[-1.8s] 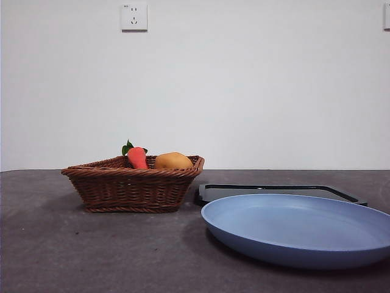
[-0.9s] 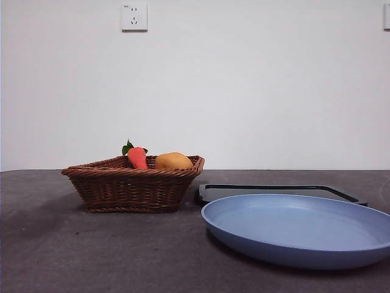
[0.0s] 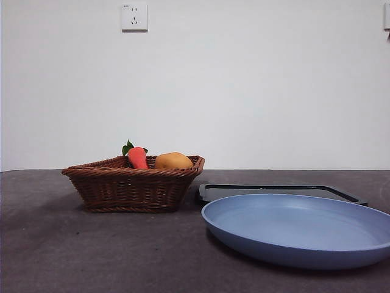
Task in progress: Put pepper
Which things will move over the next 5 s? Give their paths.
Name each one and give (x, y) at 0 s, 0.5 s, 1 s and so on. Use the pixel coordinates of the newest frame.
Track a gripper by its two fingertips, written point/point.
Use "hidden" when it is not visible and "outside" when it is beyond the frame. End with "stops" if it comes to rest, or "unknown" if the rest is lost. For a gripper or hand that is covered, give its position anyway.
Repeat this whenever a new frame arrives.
blue plate: (302, 231) (302, 231) (300, 230) (301, 215) (309, 143) (318, 73) (319, 66) (318, 66) (312, 84) (284, 133) (266, 144)
green pepper: hidden hidden hidden hidden hidden hidden hidden hidden (157, 120) (209, 81) (241, 113)
left gripper: outside outside outside outside (44, 61)/(71, 36) (108, 130)/(138, 126) (124, 178)/(150, 177) (127, 184)/(144, 184) (137, 128)/(155, 132) (183, 89)/(205, 93) (207, 116)/(233, 122)
right gripper: outside (347, 158)/(381, 172) (354, 192)/(372, 200) (361, 203)/(366, 207) (367, 151)/(373, 155) outside outside outside outside (353, 125)/(358, 129) (334, 138)/(339, 142)

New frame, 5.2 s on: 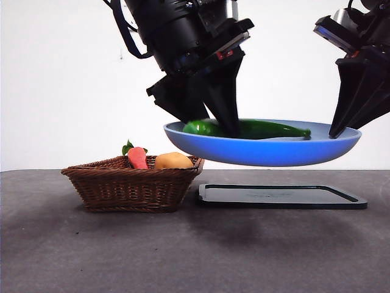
blue plate: (263, 142) (263, 141) (279, 147) (279, 170) (276, 183) (275, 186) stops
green pepper: (244, 130) (246, 130) (268, 140) (273, 165) (271, 178) stops
left gripper: (208, 130)/(235, 136) (195, 64)/(220, 52) outside outside outside outside outside outside outside outside outside
right gripper: (331, 137)/(336, 141) (332, 137)/(336, 141) (339, 143)/(343, 146) (329, 168)/(336, 171) (321, 178)/(336, 185) (338, 83)/(358, 93) outside outside outside outside outside

